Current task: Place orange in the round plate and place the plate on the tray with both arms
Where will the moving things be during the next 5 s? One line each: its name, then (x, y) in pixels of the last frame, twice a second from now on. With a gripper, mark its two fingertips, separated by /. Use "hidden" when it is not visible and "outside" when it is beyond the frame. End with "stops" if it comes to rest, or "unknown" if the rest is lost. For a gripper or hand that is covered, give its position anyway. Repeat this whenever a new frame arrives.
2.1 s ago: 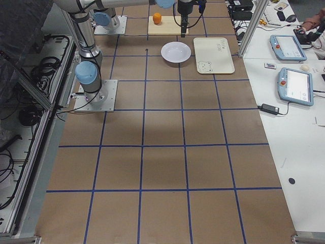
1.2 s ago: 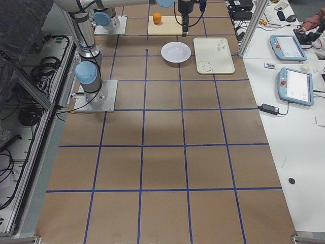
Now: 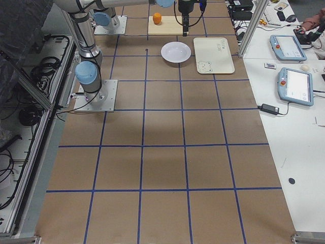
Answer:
orange: (157, 18) (157, 18) (157, 18) (157, 18) (157, 18) (158, 18) (160, 20) (169, 29) (178, 37) (179, 45) (177, 50)
left gripper: outside outside outside (157, 10)/(157, 5) (158, 14)/(158, 9) (158, 17)/(158, 13) (160, 22)/(160, 18) (169, 31)/(169, 26) (178, 39)/(178, 34) (179, 45)/(179, 41) (178, 50)/(177, 46)

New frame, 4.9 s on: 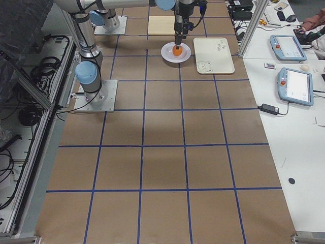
orange: (177, 50) (177, 50) (177, 50) (177, 50) (177, 50) (177, 50) (177, 50) (177, 50) (176, 48) (175, 46) (177, 41)
white round plate: (176, 52) (176, 52) (176, 52) (176, 52) (176, 52) (176, 52) (176, 52) (176, 51) (176, 50) (176, 49) (178, 46)
right gripper: (184, 39)/(184, 34) (180, 47)/(180, 41) (177, 55)/(177, 48) (173, 59)/(173, 51) (173, 55)/(172, 45) (173, 56)/(172, 46) (173, 57)/(172, 48) (173, 56)/(172, 48) (173, 55)/(172, 49) (173, 54)/(172, 49) (174, 50)/(174, 45)

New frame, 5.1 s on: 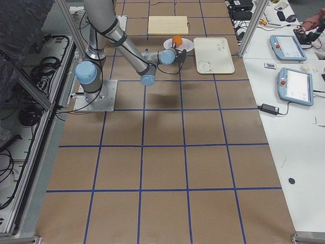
orange: (177, 41) (195, 33) (216, 39) (215, 42) (210, 44) (206, 46) stops
white round plate: (179, 45) (195, 38) (210, 40) (212, 44) (211, 47) (210, 50) stops
right gripper: (175, 49)/(174, 45) (192, 41)/(192, 37) (207, 44)/(208, 39) (210, 47)/(211, 42) (210, 50)/(211, 46) (210, 53)/(210, 48) (211, 56)/(211, 48) (210, 61)/(211, 54) (205, 59)/(205, 53) (188, 43)/(188, 37) (179, 33)/(179, 28)

